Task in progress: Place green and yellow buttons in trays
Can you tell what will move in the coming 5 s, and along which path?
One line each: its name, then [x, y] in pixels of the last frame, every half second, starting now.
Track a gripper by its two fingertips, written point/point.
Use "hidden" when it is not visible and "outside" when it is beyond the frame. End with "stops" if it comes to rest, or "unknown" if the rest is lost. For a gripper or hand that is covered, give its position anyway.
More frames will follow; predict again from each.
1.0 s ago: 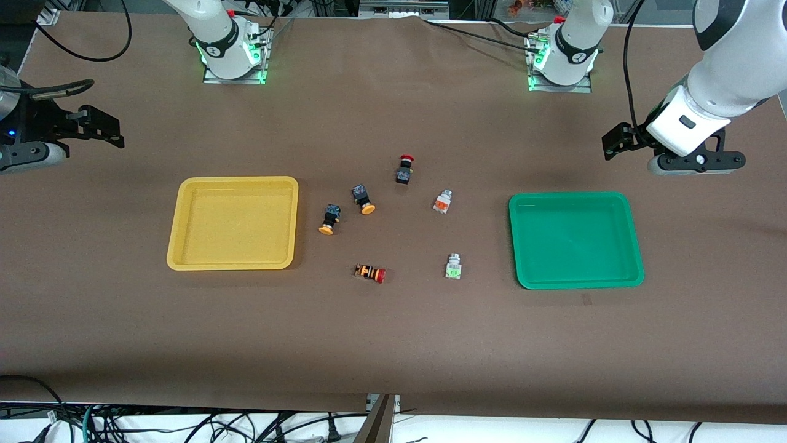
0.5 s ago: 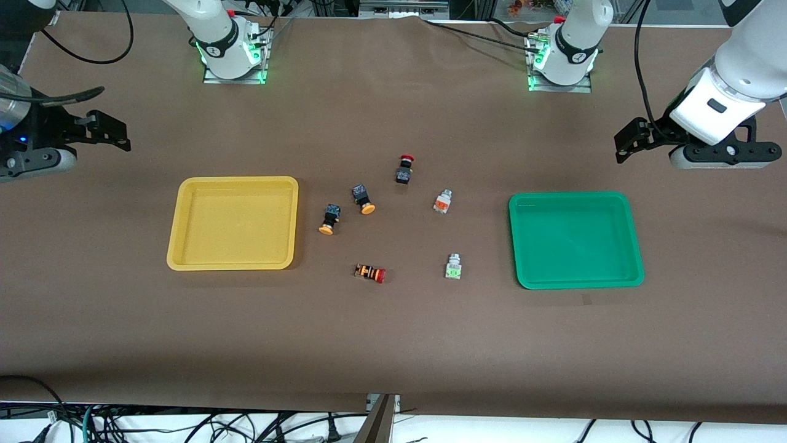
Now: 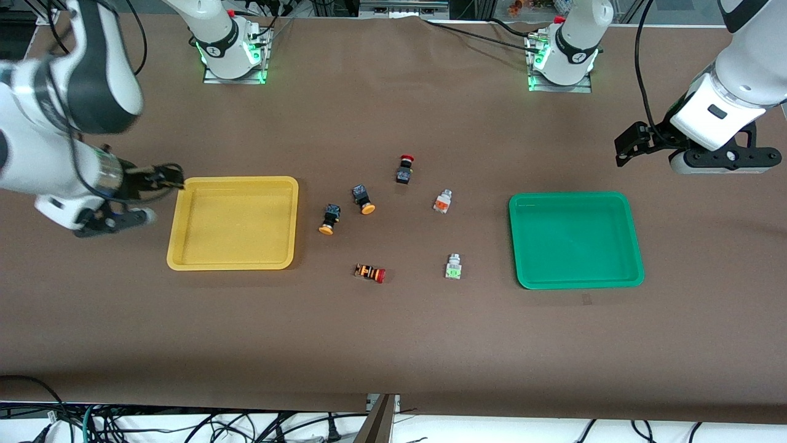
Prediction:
yellow button with black body: [330, 219] [330, 219] [330, 219] [330, 219] [330, 219] [291, 218] [231, 220] [213, 220] hidden [213, 220] [213, 220]
green button with white body: [454, 266] [454, 266] [454, 266] [454, 266] hidden hidden hidden hidden [544, 239] stops
robot's left gripper: [618, 162]/[667, 162] [572, 179]/[616, 183] [475, 220]/[511, 230] [453, 252]/[486, 263] [438, 260]/[468, 271] [447, 266]/[462, 272] [483, 246]/[498, 252] [542, 239]/[556, 245] [503, 213]/[536, 226] [438, 199]/[469, 208] [429, 199]/[454, 206]
robot's right gripper: [138, 194]/[179, 185] [245, 213]/[282, 213] [302, 216]/[334, 221] [319, 221]/[347, 226] [327, 221]/[339, 224] [290, 223]/[302, 224] [211, 225]/[223, 223] [206, 223]/[218, 223] [246, 233]/[279, 225] [330, 210]/[362, 200] [348, 193]/[379, 185]

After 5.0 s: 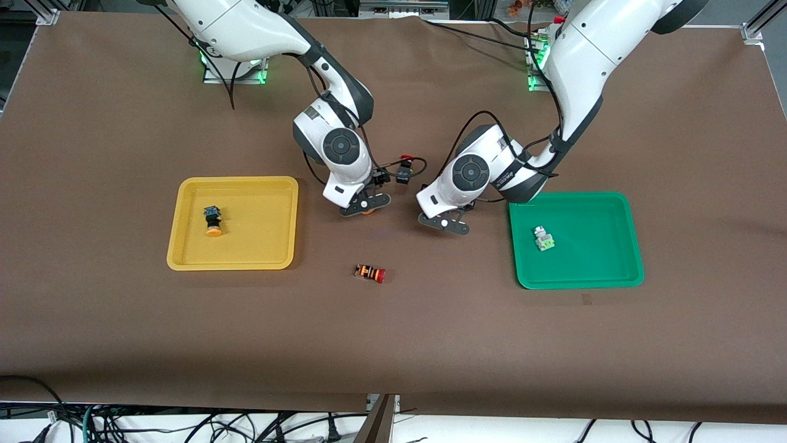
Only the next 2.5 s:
yellow button with black body: [363, 199] [357, 204] [351, 210] hidden hidden [258, 213]
robot's left gripper: [430, 199]/[453, 206] [439, 203]/[452, 206] [501, 213]/[516, 218] [582, 243]/[597, 249] [596, 249]/[632, 264] [630, 206]/[678, 222]
robot's right gripper: [348, 194]/[378, 185] [350, 196]/[374, 189] [349, 203]/[362, 200] [270, 216]/[284, 215] [247, 208]/[266, 207] [203, 211]/[243, 211]

